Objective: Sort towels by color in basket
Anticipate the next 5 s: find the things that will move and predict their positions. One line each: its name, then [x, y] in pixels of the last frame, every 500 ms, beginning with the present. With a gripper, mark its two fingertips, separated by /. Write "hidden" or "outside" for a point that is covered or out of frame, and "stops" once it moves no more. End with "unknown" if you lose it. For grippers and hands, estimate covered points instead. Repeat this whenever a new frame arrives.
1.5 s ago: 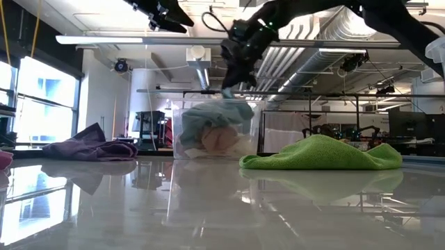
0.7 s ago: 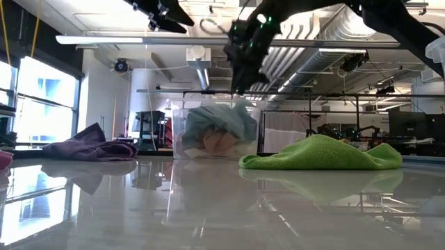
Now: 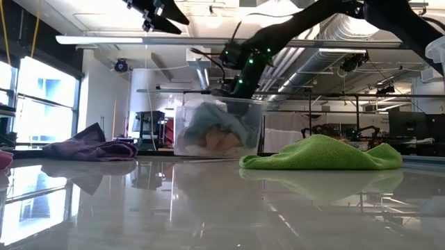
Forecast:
light blue towel: [221, 126] [226, 125] [230, 125] [236, 125] [242, 125] [248, 126] stops
clear plastic bin with towels: [218, 128] [222, 128] [226, 129] [231, 129] [237, 130] [243, 130] stops
purple towel: [90, 147] [90, 147] [90, 147] [90, 147] [90, 147] [90, 147] [102, 143] [113, 140] [128, 61] [152, 12] [180, 6]
robot's left gripper: [181, 33]/[188, 24] [176, 37]/[184, 30] [155, 89]/[167, 80] [179, 115]/[192, 108] [134, 101]/[150, 100] [85, 135]/[109, 138] [89, 157]/[109, 157] [109, 135]/[110, 134] [126, 40]/[126, 40] outside outside
robot's right gripper: [226, 127]/[227, 127] [236, 119]/[236, 119] [229, 77]/[232, 78] [239, 53]/[243, 57] [223, 34]/[225, 38] [211, 5]/[211, 12] [213, 8]/[213, 14] [228, 11]/[228, 18] outside outside outside

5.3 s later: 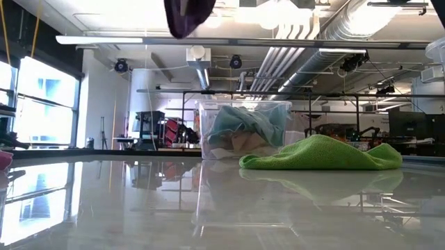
robot's left gripper: outside outside outside outside outside outside outside outside [172, 1]/outside [172, 2]/outside outside
robot's right gripper: outside outside outside outside outside outside outside outside outside outside outside/[368, 3]

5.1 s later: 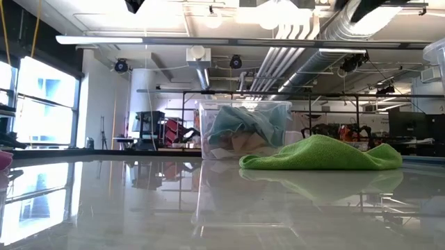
green towel: [323, 156] [323, 156] [299, 135] [261, 102] [238, 90] [237, 110] [237, 117] stops
robot's left gripper: outside [177, 16]/[178, 8] [187, 48]/[190, 42] [210, 21]/[211, 14] [202, 20]/[205, 12] [200, 27]/[203, 19] [198, 31]/[202, 22] [192, 38]/[196, 28] [181, 52]/[186, 43] stops
robot's right gripper: [337, 10]/[352, 23] [295, 122]/[309, 125] [325, 174]/[338, 174] [280, 114]/[281, 115] [241, 39]/[241, 39] [245, 97]/[245, 97] [248, 122]/[255, 124] [269, 88]/[275, 91] [314, 86]/[319, 87] [311, 118]/[317, 120] [295, 118]/[301, 119]

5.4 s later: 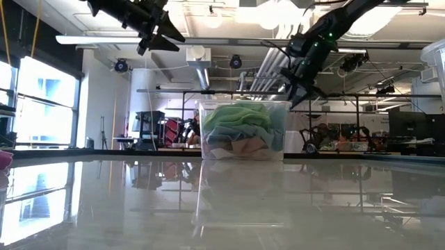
light blue towel: [247, 132] [247, 132] [247, 132] [245, 132] [240, 131] stops
clear plastic bin with towels: [243, 130] [243, 130] [243, 130] [241, 130] [235, 129] [231, 129] [235, 129] stops
green towel: [236, 117] [236, 117] [236, 117] [234, 117] [229, 116] stops
robot's left gripper: [179, 49]/[184, 41] [179, 49]/[184, 42] [179, 49]/[184, 42] [179, 49]/[184, 42] [179, 49]/[184, 42] [179, 49]/[184, 42] [179, 49]/[184, 42] [171, 60]/[178, 53] [173, 70]/[180, 64] [172, 67]/[178, 62] [175, 70]/[178, 67]
robot's right gripper: [283, 108]/[288, 111] [280, 102]/[285, 104] [298, 115]/[303, 117] [279, 108]/[284, 112] [265, 102]/[270, 106] [256, 102]/[260, 105] [254, 111]/[260, 114] [253, 89]/[262, 95] [245, 91]/[252, 96] [249, 119]/[250, 119] [244, 89]/[249, 93]

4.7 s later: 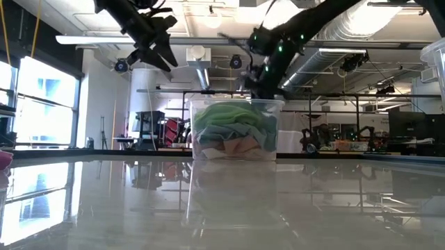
robot's left gripper: [170, 70]/[176, 66] [186, 81]/[189, 78] [194, 95]/[198, 94] [198, 65]/[202, 63] [194, 59]/[198, 57] [194, 60]/[197, 58] [195, 63]/[198, 61] [200, 57]/[203, 54] [192, 65]/[196, 64] [185, 74]/[189, 72] [177, 80]/[181, 77]
robot's right gripper: [250, 115]/[251, 115] [243, 71]/[247, 79] [283, 93]/[288, 95] [281, 105]/[288, 111] [266, 97]/[272, 104] [252, 91]/[258, 97] [245, 100]/[246, 101] [241, 108]/[242, 108] [233, 88]/[240, 100] [244, 72]/[252, 79] [237, 115]/[237, 115]

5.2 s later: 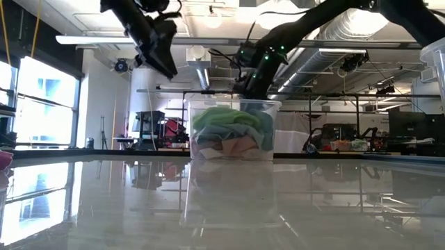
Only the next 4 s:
pink towel: [3, 160] [3, 160] [3, 160] [3, 160] [19, 157] [42, 144] [97, 96] [93, 96] [55, 95]
robot's left gripper: [172, 77]/[175, 74] [153, 52]/[155, 48] [83, 80]/[84, 79] outside outside [16, 155]/[19, 154] [128, 50]/[128, 50] outside outside
robot's right gripper: [237, 123]/[238, 123] [232, 81]/[237, 85] [208, 14]/[213, 24] outside outside [230, 26]/[241, 39] outside/[203, 4] outside outside

